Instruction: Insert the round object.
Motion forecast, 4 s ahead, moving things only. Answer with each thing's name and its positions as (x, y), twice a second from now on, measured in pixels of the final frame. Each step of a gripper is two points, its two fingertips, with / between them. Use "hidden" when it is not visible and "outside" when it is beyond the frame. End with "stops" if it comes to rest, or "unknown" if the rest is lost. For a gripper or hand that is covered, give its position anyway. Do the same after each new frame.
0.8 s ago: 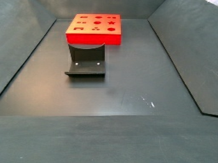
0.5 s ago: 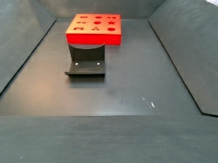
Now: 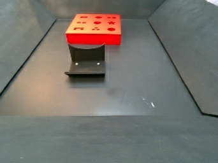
green cylinder peg: hidden hidden hidden (95, 3) (97, 7) (99, 11) (98, 12) (97, 14) (96, 17)
robot gripper: outside outside outside outside outside (94, 8)/(103, 8) (93, 8)/(103, 8) (92, 11)/(102, 11) (92, 16)/(101, 16)

